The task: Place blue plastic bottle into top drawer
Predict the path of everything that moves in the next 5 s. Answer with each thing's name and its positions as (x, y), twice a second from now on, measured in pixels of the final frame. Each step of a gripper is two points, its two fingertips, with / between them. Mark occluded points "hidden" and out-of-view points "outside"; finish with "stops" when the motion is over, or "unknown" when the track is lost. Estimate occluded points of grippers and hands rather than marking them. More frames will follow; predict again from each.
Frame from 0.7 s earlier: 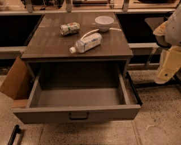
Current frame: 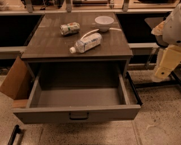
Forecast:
clear plastic bottle with blue label: (87, 43) (87, 43) (87, 43) (87, 43) (87, 43) (87, 43) (87, 43) (87, 43) (87, 43) (87, 44) (86, 47)
robot gripper: (156, 81)/(158, 65) (143, 70)/(145, 56) (130, 60)/(131, 47) (119, 53)/(119, 40) (111, 52)/(110, 40) (103, 53)/(102, 41) (97, 55)/(96, 43) (94, 57)/(93, 44) (92, 59)/(91, 45) (92, 58)/(91, 46) (90, 56)/(90, 47)

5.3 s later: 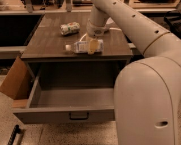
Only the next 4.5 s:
clear plastic bottle with blue label: (86, 47) (88, 47) (89, 52) (88, 59) (88, 66) (90, 72) (92, 76) (93, 79) (94, 81) (97, 85)
robot gripper: (90, 54)/(90, 47) (93, 55)/(91, 48) (93, 61)/(91, 52) (93, 68)/(91, 59) (92, 75)/(91, 66) (94, 81)/(92, 72) (94, 84)/(94, 76) (95, 87)/(95, 79) (95, 89)/(95, 81) (97, 89)/(97, 82)

